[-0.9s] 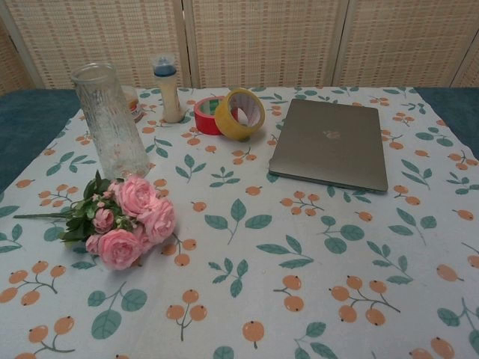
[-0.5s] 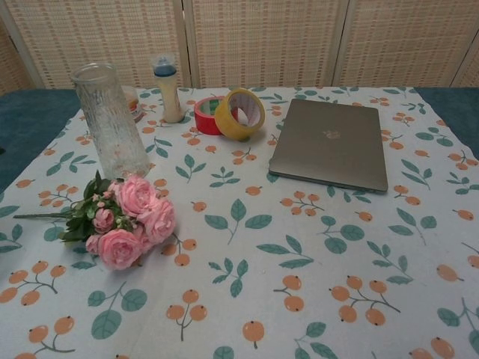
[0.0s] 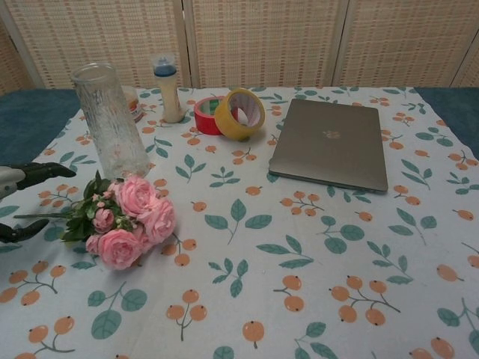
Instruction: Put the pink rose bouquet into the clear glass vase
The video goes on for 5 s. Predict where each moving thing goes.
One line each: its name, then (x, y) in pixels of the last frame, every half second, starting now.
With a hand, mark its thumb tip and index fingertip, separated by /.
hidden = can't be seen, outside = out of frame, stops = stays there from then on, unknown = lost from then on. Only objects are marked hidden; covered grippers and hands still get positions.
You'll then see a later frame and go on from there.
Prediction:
pink rose bouquet: (117, 220) (118, 219) (118, 222) (121, 223) (58, 102) (36, 7) (90, 2) (104, 2) (109, 2) (110, 17) (103, 31)
five-fingered robot hand: (49, 221)/(76, 174) (80, 231)/(106, 177) (94, 239)/(124, 185) (100, 241)/(127, 194) outside outside outside outside outside outside (99, 55)/(101, 20)

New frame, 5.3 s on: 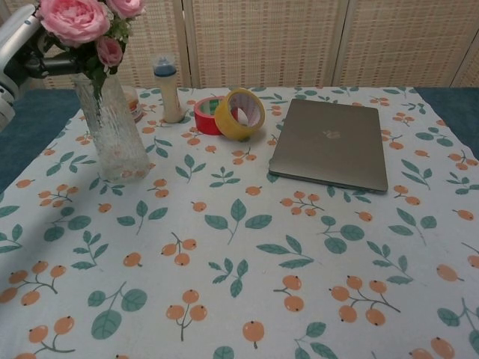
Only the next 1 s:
pink rose bouquet: (91, 39) (84, 40) (75, 41)
five-fingered robot hand: (87, 65)/(92, 26) (79, 81)/(77, 25) outside

